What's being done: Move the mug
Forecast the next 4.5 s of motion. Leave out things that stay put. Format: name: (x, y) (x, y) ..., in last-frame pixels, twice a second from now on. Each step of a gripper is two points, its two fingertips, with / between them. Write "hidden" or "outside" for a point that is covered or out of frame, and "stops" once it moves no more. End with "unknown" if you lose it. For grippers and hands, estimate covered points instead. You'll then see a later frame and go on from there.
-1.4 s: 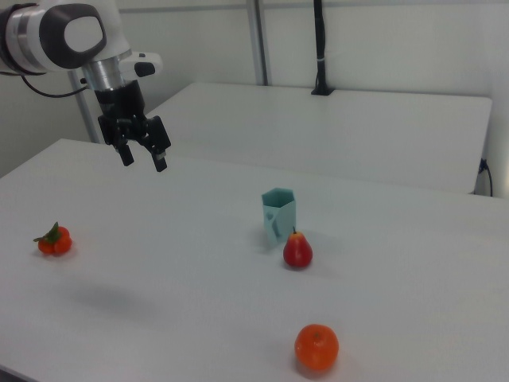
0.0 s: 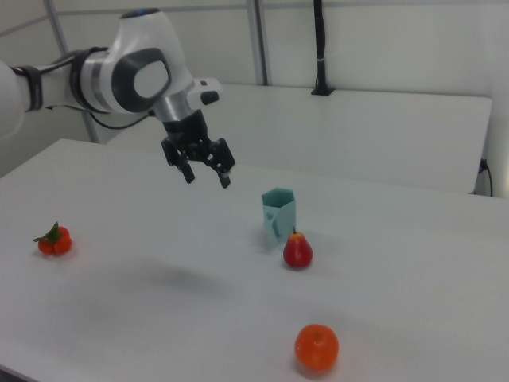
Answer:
light teal hexagonal mug: (279, 215) (279, 215) (279, 215) (277, 213) (273, 207) (221, 206) (188, 223) (171, 249) stops
gripper: (226, 186)/(193, 182) (268, 212)/(234, 208) (286, 229)/(255, 225) (279, 232)/(267, 230) (275, 227)/(266, 225) (217, 212)/(210, 210) (166, 247)/(159, 245) (166, 260)/(150, 256) (165, 222)/(139, 218) (154, 172)/(123, 171)

